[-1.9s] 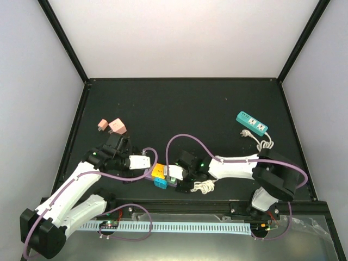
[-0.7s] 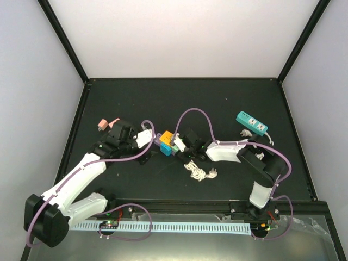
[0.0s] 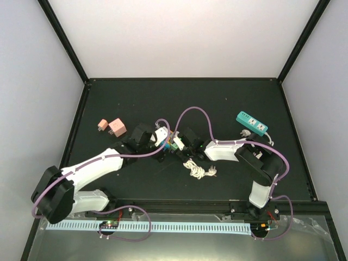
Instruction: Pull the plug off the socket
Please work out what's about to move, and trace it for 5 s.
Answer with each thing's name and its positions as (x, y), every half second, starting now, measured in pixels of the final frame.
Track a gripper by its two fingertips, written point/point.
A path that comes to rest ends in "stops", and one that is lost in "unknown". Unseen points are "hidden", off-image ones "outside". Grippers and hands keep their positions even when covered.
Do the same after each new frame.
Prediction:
blue plug adapter: (165, 146) (165, 145) (165, 145) (165, 145) (164, 144) (161, 144) (159, 144) (158, 144) (158, 144) (159, 144) (161, 146)
left gripper: (169, 152)/(163, 141) (169, 151)/(163, 140) (168, 150)/(161, 139) (171, 151)/(164, 139) (172, 150)/(166, 138) (164, 149)/(161, 138) (159, 148)/(157, 137) (162, 152)/(158, 139) (161, 149)/(158, 138) (162, 149)/(158, 139) (163, 151)/(158, 141)
right gripper: (173, 152)/(179, 144) (173, 151)/(179, 144) (173, 151)/(178, 143) (173, 151)/(178, 143) (173, 151)/(178, 143) (172, 150)/(178, 143) (172, 150)/(178, 142) (172, 150)/(178, 142) (173, 150)/(178, 143) (177, 150)/(181, 144) (181, 145)/(183, 139)

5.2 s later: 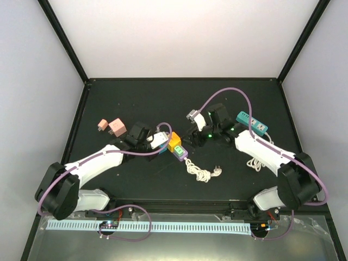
right gripper: (182, 141)/(184, 135) (172, 143)/(174, 134) (169, 143)/(171, 135) (171, 142)/(173, 134) (171, 141)/(173, 134) (172, 140)/(174, 134) (173, 140)/(175, 135) (170, 147)/(174, 140) (169, 151)/(177, 143) stops

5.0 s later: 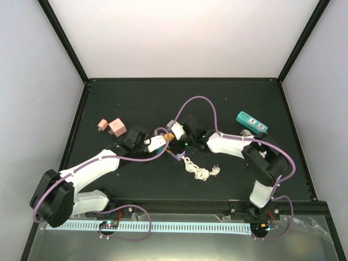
purple power strip: (171, 148) (170, 148) (181, 134) stops
yellow cube adapter: (170, 142) (169, 142) (179, 130) stops
blue plug adapter: (159, 148) (158, 148) (153, 154) (151, 154) (154, 157) (160, 154) (160, 153) (160, 153) (160, 151) (158, 148) (135, 144)
left gripper: (160, 153)/(156, 144) (159, 153)/(155, 144) (153, 160)/(152, 150) (151, 159)/(150, 150) (151, 160)/(152, 151) (156, 156)/(155, 149) (156, 155)/(155, 148) (157, 154)/(156, 147) (158, 152)/(155, 146) (155, 149)/(153, 143) (134, 145)/(131, 139)
right gripper: (167, 149)/(176, 141) (167, 149)/(175, 141) (176, 135)/(185, 131) (177, 136)/(186, 131) (168, 132)/(176, 127) (168, 141)/(176, 136) (167, 151)/(173, 142) (164, 155)/(167, 136) (162, 155)/(165, 137) (162, 150)/(164, 131) (169, 147)/(174, 129)

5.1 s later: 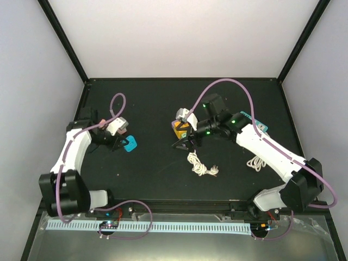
purple power strip: (183, 134) (183, 134) (183, 134) (183, 134) (183, 134) (181, 135) (176, 137) (166, 150) (160, 158) (158, 158) (157, 158)
yellow cube adapter: (182, 129) (182, 129) (182, 129) (182, 129) (182, 129) (179, 130) (175, 132) (165, 145) (158, 154) (157, 154) (155, 154)
blue plug adapter: (129, 144) (113, 147) (110, 147) stops
green plug: (185, 138) (185, 138) (185, 138) (185, 138) (185, 138) (184, 139) (182, 139) (175, 150) (169, 157) (167, 157) (166, 157)
left gripper: (128, 144)/(125, 139) (112, 146)/(109, 141) (108, 146)/(107, 142) (113, 144)/(116, 137) (119, 142)/(127, 133) (127, 140)/(137, 131) (128, 141)/(138, 132) (132, 152)/(141, 145) (139, 164)/(145, 156) (150, 162)/(150, 150) (157, 159)/(155, 148)
right gripper: (171, 146)/(177, 128) (179, 146)/(185, 132) (179, 146)/(185, 133) (184, 142)/(190, 133) (187, 139)/(193, 134) (182, 142)/(187, 135) (180, 144)/(185, 136) (174, 155)/(177, 146) (169, 162)/(171, 153) (167, 161)/(169, 153) (166, 161)/(168, 152)

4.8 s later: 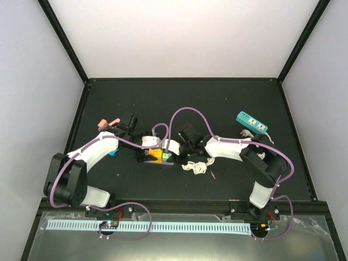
green plug: (166, 157) (166, 157) (162, 156) (162, 157) (164, 158) (167, 158) (176, 152) (203, 136) (204, 130) (185, 116) (171, 119)
bundled white cord: (197, 166) (197, 166) (192, 163) stops
left gripper: (157, 159)/(156, 148) (157, 159)/(155, 148) (154, 159)/(152, 149) (153, 160)/(152, 150) (155, 163)/(154, 153) (155, 164)/(154, 153) (155, 164)/(154, 153) (155, 164)/(154, 153) (155, 160)/(153, 149) (158, 141)/(151, 134) (170, 130)/(161, 116)
right gripper: (166, 161)/(168, 152) (166, 161)/(167, 152) (162, 160)/(164, 152) (162, 161)/(164, 152) (164, 163)/(166, 154) (167, 162)/(168, 153) (176, 156)/(178, 148) (203, 140)/(207, 133) (203, 134)/(207, 127) (183, 120)/(188, 114) (170, 122)/(173, 116)

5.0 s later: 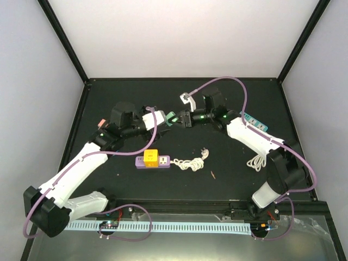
green plug: (171, 119) (169, 118) (169, 118) hidden (135, 118) (104, 129) (95, 139) (95, 142) (95, 142) (95, 142) hidden
left gripper: (170, 130)/(161, 116) (172, 125)/(167, 114) (173, 123)/(169, 114) (171, 122)/(169, 115) (136, 122)/(135, 115) (104, 133)/(106, 126) (94, 143)/(100, 137) (93, 146)/(100, 138) (92, 144)/(102, 134) (104, 145)/(112, 136) (133, 160)/(138, 151)
right gripper: (170, 122)/(173, 116) (169, 123)/(171, 115) (169, 123)/(171, 115) (169, 125)/(171, 114) (171, 125)/(169, 120) (178, 128)/(189, 115) (184, 126)/(197, 120) (182, 132)/(193, 122) (179, 140)/(188, 125) (176, 145)/(183, 132) (172, 149)/(178, 138)

